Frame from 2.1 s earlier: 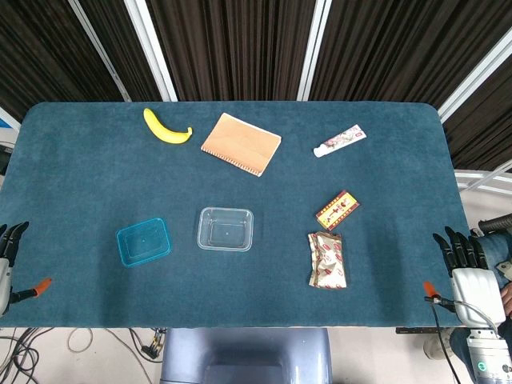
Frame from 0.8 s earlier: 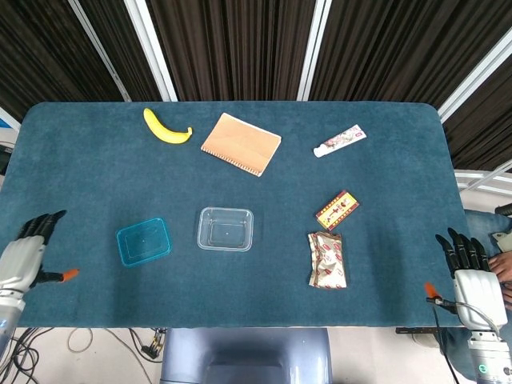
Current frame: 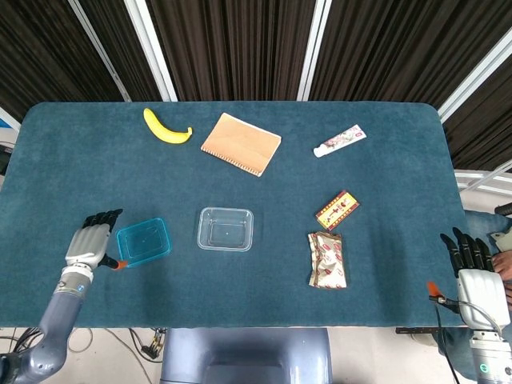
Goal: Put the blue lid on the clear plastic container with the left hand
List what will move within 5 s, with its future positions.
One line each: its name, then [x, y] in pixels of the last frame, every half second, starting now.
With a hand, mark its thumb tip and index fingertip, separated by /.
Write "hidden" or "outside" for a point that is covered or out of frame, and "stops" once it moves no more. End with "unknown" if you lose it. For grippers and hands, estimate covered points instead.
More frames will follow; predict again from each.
blue plastic lid: [143, 242] [143, 242] [143, 242] [144, 242] [145, 241] [144, 241] [139, 238] [136, 229] [152, 212] [190, 206] [208, 218]
left robot hand: [126, 262]/[122, 210] [137, 262]/[135, 210] [145, 265]/[144, 214] [146, 263]/[146, 213] [146, 263]/[146, 215] [146, 262]/[145, 213] [140, 260]/[141, 210] [134, 252]/[139, 200] [147, 236]/[157, 181] [183, 229]/[198, 175] [201, 239]/[218, 188]
right robot hand: [428, 282]/[441, 234] [429, 282]/[442, 234] [430, 281]/[442, 233] [430, 281]/[443, 233] [430, 281]/[444, 233] [430, 280]/[444, 233] [430, 280]/[445, 232] [431, 280]/[445, 232] [432, 280]/[446, 232] [437, 280]/[452, 232] [438, 280]/[455, 232]

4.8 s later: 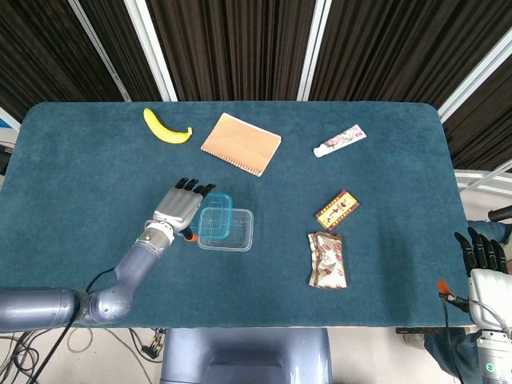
blue plastic lid: [205, 215] [213, 222] [221, 225] [226, 229] stops
left robot hand: [198, 237]/[215, 186] [206, 243]/[223, 192] [213, 247]/[232, 196] [219, 251]/[238, 200] [221, 252]/[240, 202] [220, 251]/[240, 202] [220, 251]/[239, 202] stops

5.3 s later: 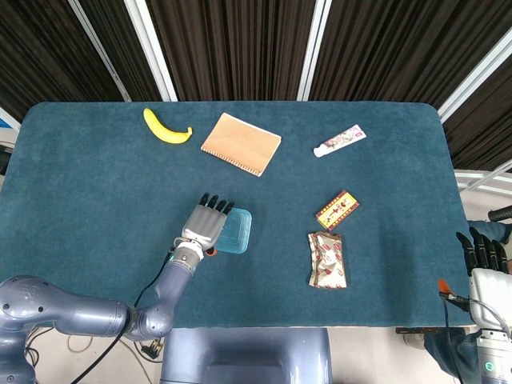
left robot hand: [216, 251]/[234, 202] [214, 249]/[232, 202] [211, 246]/[230, 198] [217, 223]/[229, 194] [214, 212]/[221, 194] [218, 210]/[223, 192] [242, 209]/[250, 191] [247, 212]/[256, 195] [246, 214]/[255, 198] [245, 213]/[254, 197] [231, 206]/[240, 189]

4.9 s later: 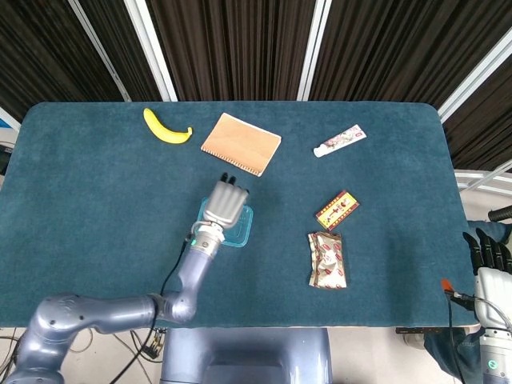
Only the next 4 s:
left robot hand: [239, 208]/[248, 191] [208, 202]/[217, 184] [211, 205]/[220, 189] [214, 208]/[224, 192] [217, 209]/[226, 193] [214, 208]/[223, 192] [215, 207]/[223, 190] [183, 212]/[186, 189] [98, 225]/[90, 189]

